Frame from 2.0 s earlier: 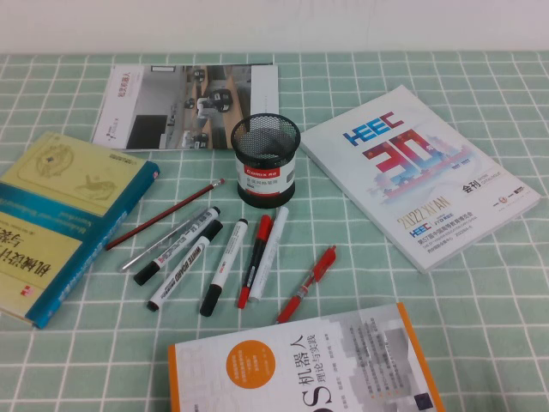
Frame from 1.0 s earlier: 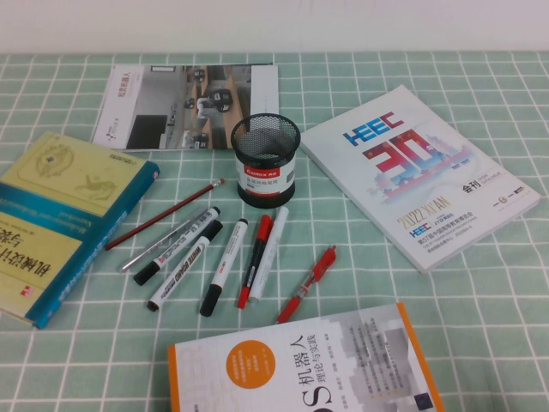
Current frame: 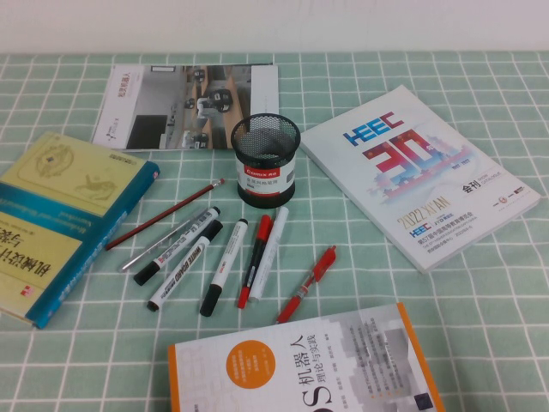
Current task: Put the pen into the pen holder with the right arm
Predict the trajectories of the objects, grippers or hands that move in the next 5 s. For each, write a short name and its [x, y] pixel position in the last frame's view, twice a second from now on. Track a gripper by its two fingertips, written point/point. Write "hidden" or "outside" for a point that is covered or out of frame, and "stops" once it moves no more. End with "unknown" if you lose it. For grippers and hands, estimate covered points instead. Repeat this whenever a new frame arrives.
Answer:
red retractable pen: [306, 286] [306, 286] [306, 286] [306, 286] [306, 286] [306, 286] [306, 286] [306, 286] [317, 288] [332, 264] [305, 185]
robot's right gripper: outside outside [536, 350]/[536, 350] [452, 269]/[452, 269] [321, 254]/[321, 254] [291, 271]/[311, 274] [292, 260]/[324, 268] [294, 280]/[324, 288] [311, 288]/[320, 290] [327, 248]/[336, 249] [310, 122]/[319, 122]

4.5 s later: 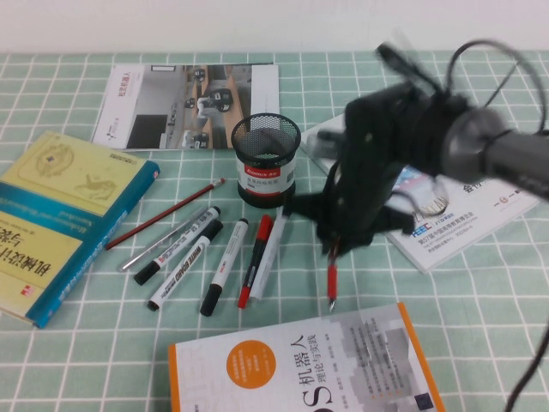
red retractable pen: [332, 264] [305, 185] [278, 106] [254, 84] [244, 132] hidden [275, 140] stops
robot's right gripper: [327, 248]/[336, 249] [310, 122]/[319, 122] [290, 65]/[299, 64] [248, 92]/[255, 89] [240, 122]/[252, 117] [235, 119]/[260, 109] [259, 62]/[259, 62] [339, 181]/[340, 181] [424, 247]/[424, 247] outside outside

